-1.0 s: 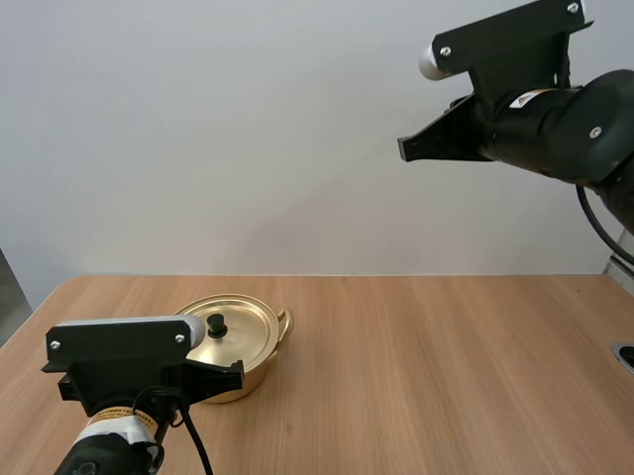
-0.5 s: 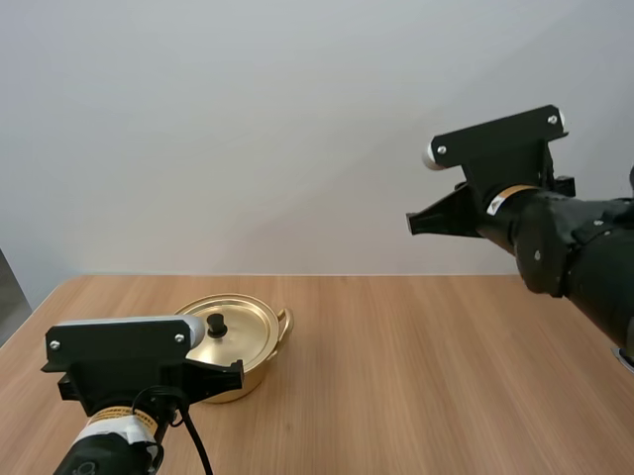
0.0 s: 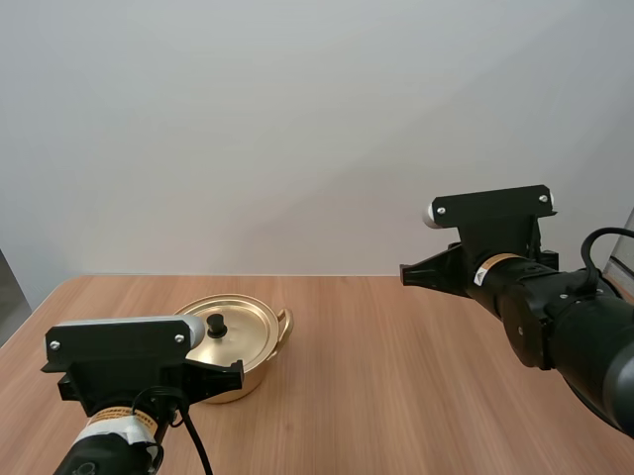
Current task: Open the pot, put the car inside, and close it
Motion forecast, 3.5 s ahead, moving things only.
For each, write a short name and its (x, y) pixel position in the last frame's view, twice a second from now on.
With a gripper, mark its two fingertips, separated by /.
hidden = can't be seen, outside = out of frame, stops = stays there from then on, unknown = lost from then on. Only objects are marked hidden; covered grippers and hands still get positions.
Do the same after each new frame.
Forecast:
robot's right gripper: (456, 255)/(456, 255) (448, 294)/(448, 294) (455, 291)/(455, 291) (475, 288)/(475, 288) (480, 304)/(480, 304) (468, 351)/(468, 351) (463, 350)/(463, 350) (463, 351)/(463, 351)

